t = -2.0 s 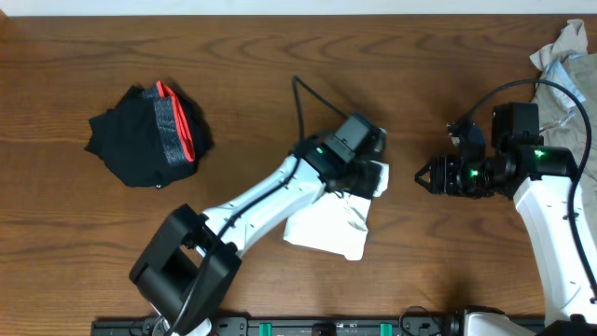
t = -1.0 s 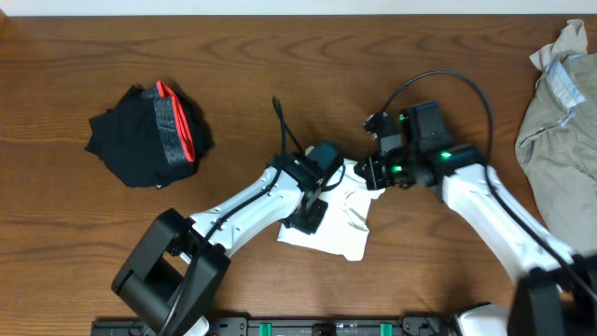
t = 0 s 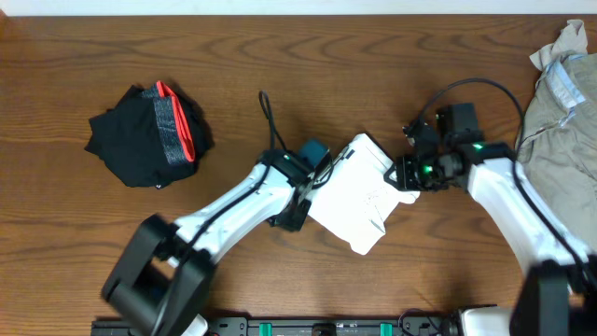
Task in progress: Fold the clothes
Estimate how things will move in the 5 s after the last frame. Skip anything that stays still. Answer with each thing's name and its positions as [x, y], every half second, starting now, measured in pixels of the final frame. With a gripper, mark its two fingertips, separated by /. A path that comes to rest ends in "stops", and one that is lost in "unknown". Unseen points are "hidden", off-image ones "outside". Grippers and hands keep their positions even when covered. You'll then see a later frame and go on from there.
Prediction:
white folded garment: [358, 192] [354, 193] [351, 194] [348, 195] [348, 195] [345, 204] [344, 207] [344, 207] [348, 208] [329, 185] [226, 87]
robot's left gripper: [274, 213]/[289, 221] [315, 161]/[336, 171] [317, 177]/[333, 185] [304, 173]/[324, 181] [328, 134]/[353, 146] [322, 170]/[341, 180] [309, 162]/[345, 178] [299, 169]/[336, 184] [328, 193]/[351, 203] [330, 180]/[331, 180] [168, 92]/[170, 91]
robot's right gripper: [385, 178]/[396, 178] [374, 214]/[380, 215] [369, 245]/[370, 245] [359, 237]/[362, 237] [390, 189]/[394, 190] [388, 204]/[391, 205] [371, 199]/[390, 200] [382, 204]/[405, 205] [386, 212]/[408, 215] stops

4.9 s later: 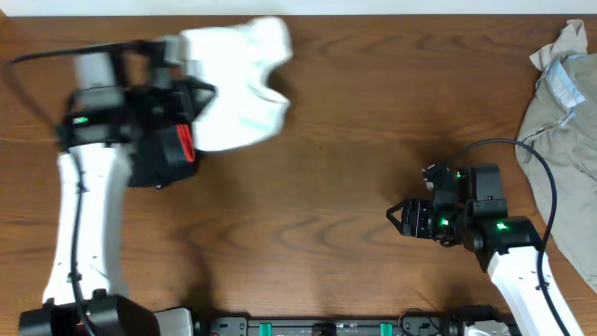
white folded garment: [233, 84] [198, 97] [163, 109] [134, 119] stops
robot's left gripper: [206, 91]/[208, 91] [112, 141]/[127, 123] [76, 147]/[100, 119] [214, 158]/[264, 187] [179, 179]/[236, 198] [178, 178]/[236, 197] [179, 179]/[236, 198] [178, 179]/[235, 197] [178, 178]/[235, 197] [178, 178]/[235, 197] [178, 165]/[237, 181]
robot's right gripper: [388, 213]/[410, 216] [389, 213]/[410, 216] [389, 205]/[409, 208] [407, 142]/[430, 142] [404, 165]/[447, 164] [402, 168]/[446, 167] [433, 177]/[490, 167] [429, 219]/[481, 213] [417, 226]/[463, 222] stops

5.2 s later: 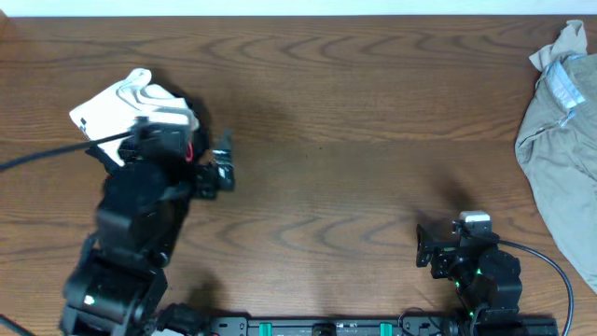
robot's left gripper: [159, 127]/[221, 132] [119, 143]/[187, 151] [112, 187]/[181, 194] [121, 191]/[186, 195] [161, 186]/[211, 187] [168, 193]/[215, 193] [171, 195]/[217, 194] [166, 193]/[214, 193] [158, 192]/[207, 190] stops

